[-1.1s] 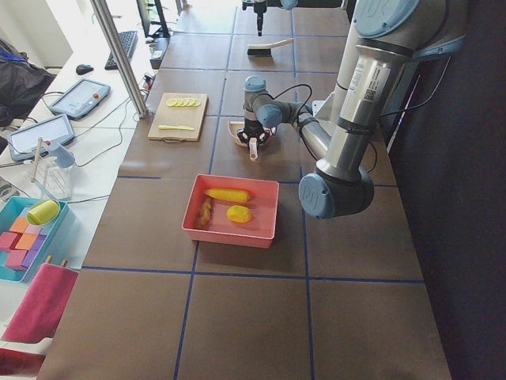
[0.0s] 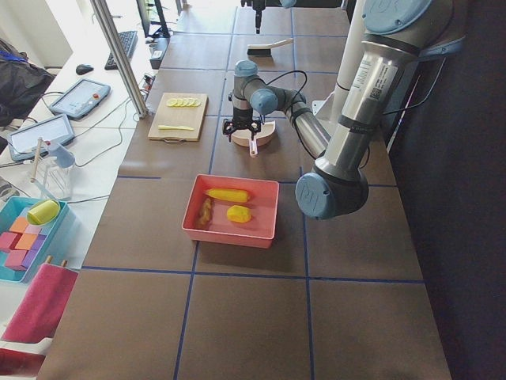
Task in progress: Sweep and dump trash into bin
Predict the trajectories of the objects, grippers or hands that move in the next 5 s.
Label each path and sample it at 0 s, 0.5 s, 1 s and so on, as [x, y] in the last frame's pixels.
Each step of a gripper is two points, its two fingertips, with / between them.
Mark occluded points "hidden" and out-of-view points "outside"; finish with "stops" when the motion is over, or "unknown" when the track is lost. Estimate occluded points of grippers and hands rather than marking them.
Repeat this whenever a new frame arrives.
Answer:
robot's left gripper: [232, 142]/[252, 140] [208, 157]/[229, 151] [189, 201]/[206, 183] [189, 241]/[200, 216] [203, 268]/[211, 241] [212, 278]/[219, 250] stops
robot's right gripper: [258, 32]/[259, 25] [254, 28]/[255, 20] [248, 25]/[250, 18] [243, 17]/[244, 10] [244, 13]/[244, 7] [246, 10]/[247, 5] [250, 5]/[251, 0] outside stops

